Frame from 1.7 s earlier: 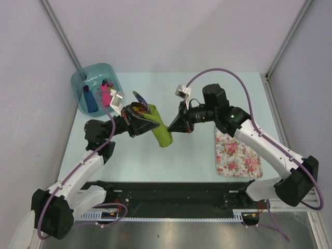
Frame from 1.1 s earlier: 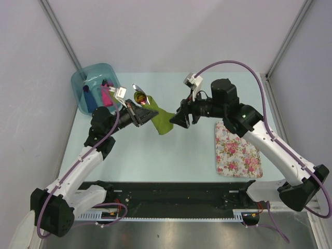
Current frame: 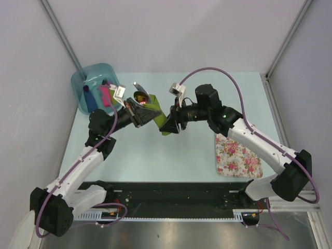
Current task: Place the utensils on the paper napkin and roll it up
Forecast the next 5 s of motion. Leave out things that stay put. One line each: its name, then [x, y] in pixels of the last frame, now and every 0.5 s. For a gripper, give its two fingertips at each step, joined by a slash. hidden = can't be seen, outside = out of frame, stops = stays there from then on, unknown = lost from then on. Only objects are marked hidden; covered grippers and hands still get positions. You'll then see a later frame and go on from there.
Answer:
green napkin roll with utensils: [154, 110] [158, 103] [161, 95] [155, 96] [152, 96] [152, 95] [150, 95] [137, 87] [109, 82] [93, 83] [93, 85]
robot's left gripper: [161, 111]/[161, 111] [161, 111]/[162, 113] [147, 108]/[150, 110] [155, 109]/[155, 113] [160, 110]/[159, 111] [160, 107]/[159, 107] [159, 107]/[159, 107] [147, 102]/[147, 102] [111, 89]/[111, 89] [96, 89]/[96, 89] [95, 90]/[95, 90]
robot's right gripper: [159, 130]/[162, 124] [160, 129]/[160, 128] [162, 115]/[163, 115] [155, 116]/[156, 116] [153, 117]/[154, 117] [153, 117]/[153, 117] [153, 118]/[154, 117] [159, 114]/[166, 107] [167, 113]/[176, 106] [168, 116]/[176, 110] [167, 118]/[175, 113]

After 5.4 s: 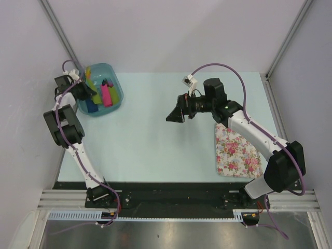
green napkin roll with utensils: [93, 87] [94, 89] [94, 89] [95, 93] [96, 95] stops
robot's left gripper: [96, 93]/[96, 93] [98, 95]/[98, 95] [97, 95]/[97, 95] [99, 99]/[99, 99] [99, 100]/[100, 99] [97, 101]/[99, 99] [91, 96]/[94, 94] [89, 98]/[91, 97] [94, 103]/[96, 102] [90, 100]/[95, 98] [75, 69]/[94, 67]
robot's right gripper: [167, 119]/[175, 113] [167, 119]/[175, 114] [167, 119]/[176, 114] [167, 119]/[176, 114] [167, 119]/[176, 114] [167, 119]/[176, 114] [167, 119]/[176, 115] [167, 120]/[176, 115] [167, 120]/[176, 115] [170, 119]/[179, 114] [202, 101]/[214, 99]

